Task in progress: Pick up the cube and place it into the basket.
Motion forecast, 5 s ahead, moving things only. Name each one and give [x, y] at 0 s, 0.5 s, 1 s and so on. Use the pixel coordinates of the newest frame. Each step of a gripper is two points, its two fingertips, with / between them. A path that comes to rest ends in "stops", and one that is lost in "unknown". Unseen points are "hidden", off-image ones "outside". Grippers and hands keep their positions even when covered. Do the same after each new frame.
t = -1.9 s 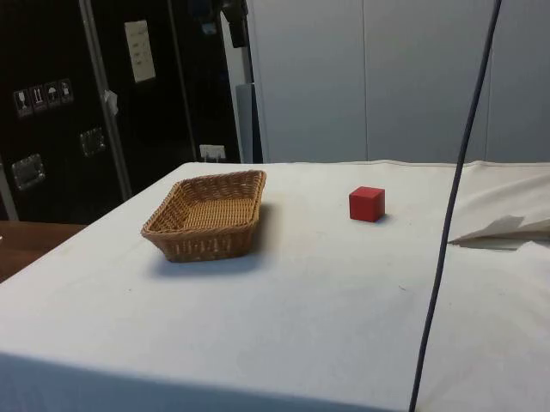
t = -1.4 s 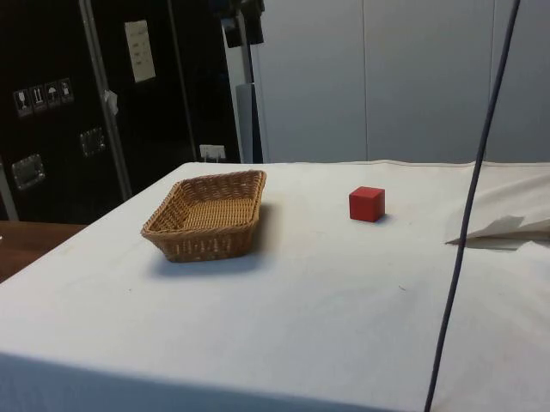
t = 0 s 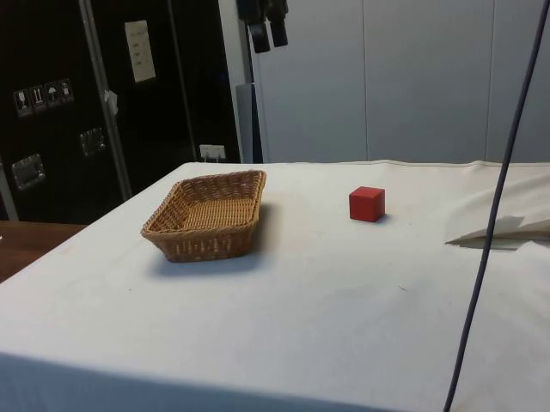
black robot gripper: [262, 50]/[280, 44] [276, 53]/[293, 45] [283, 59]/[303, 49] [290, 64]/[310, 53] [301, 68]/[320, 57] [317, 76]/[334, 65] [327, 82]/[345, 72] [339, 91]/[357, 81] [348, 98]/[365, 88] [354, 107]/[371, 95] [352, 117]/[369, 104]

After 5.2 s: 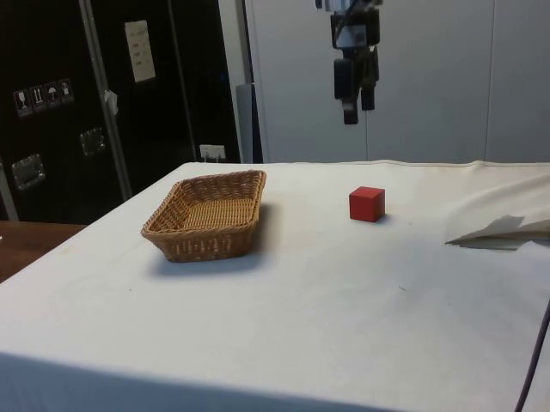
black robot gripper: [351, 121]/[368, 107] [353, 129]/[369, 115] [355, 138]/[371, 123] [357, 149]/[374, 134] [360, 161]/[376, 144] [357, 172]/[375, 155] [355, 180]/[375, 162] [354, 183]/[374, 165] [354, 191]/[373, 173] [355, 200]/[374, 182] [356, 210]/[375, 191]

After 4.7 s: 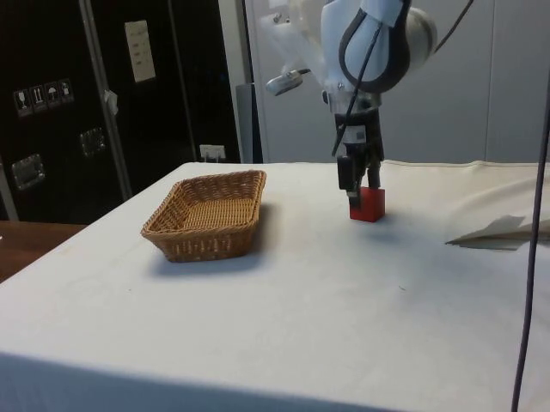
red cube: [367, 204] [367, 204] [366, 205] [363, 204] [358, 190] [355, 171] [354, 151] [352, 131] [351, 113] [350, 97] [350, 88]
black robot gripper: [355, 204]/[375, 185] [357, 214]/[376, 194] [360, 219]/[374, 201] [361, 217]/[369, 203] [356, 202]/[364, 189] [353, 183]/[360, 170] [351, 163]/[358, 151] [350, 142]/[357, 132] [350, 124]/[356, 114] [350, 108]/[356, 99] [350, 100]/[355, 91]

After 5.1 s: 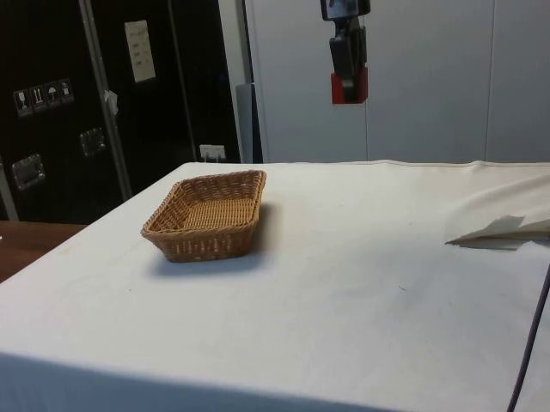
red cube: [350, 87] [334, 89] [317, 91] [299, 95] [275, 100] [249, 104] [231, 109] [216, 115] [203, 123] [199, 139] [197, 159]
black robot gripper: [350, 98]/[355, 89] [334, 100]/[339, 91] [318, 102]/[324, 93] [299, 106]/[305, 96] [275, 111]/[282, 102] [249, 115]/[255, 106] [232, 121]/[238, 111] [216, 127]/[223, 117] [203, 134]/[210, 124] [199, 150]/[205, 139] [197, 170]/[204, 158]

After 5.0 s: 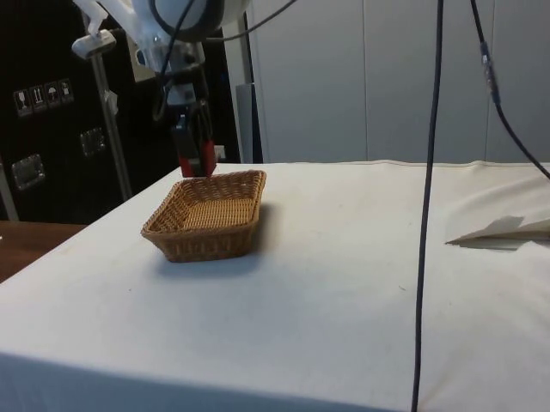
red cube: [197, 159] [199, 177] [200, 195] [202, 209] [203, 217] stops
black robot gripper: [197, 170]/[204, 158] [198, 189]/[205, 176] [199, 207]/[206, 193] [200, 221]/[207, 207] [199, 227]/[209, 211] [196, 221]/[210, 200] [194, 207]/[209, 186] [201, 193]/[215, 174] [210, 180]/[224, 162] [221, 169]/[235, 153] [235, 164]/[249, 150]

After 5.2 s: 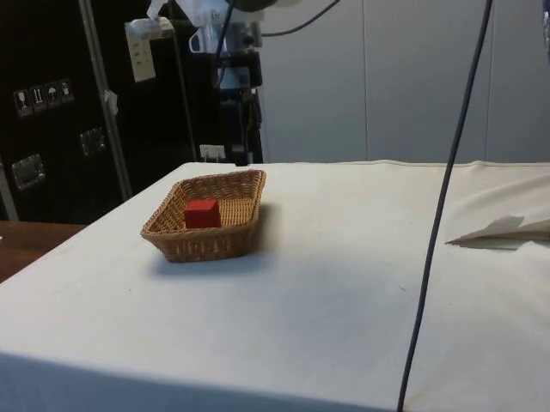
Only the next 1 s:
black robot gripper: [242, 163]/[255, 149] [263, 163]/[274, 150] [277, 166]/[285, 153]

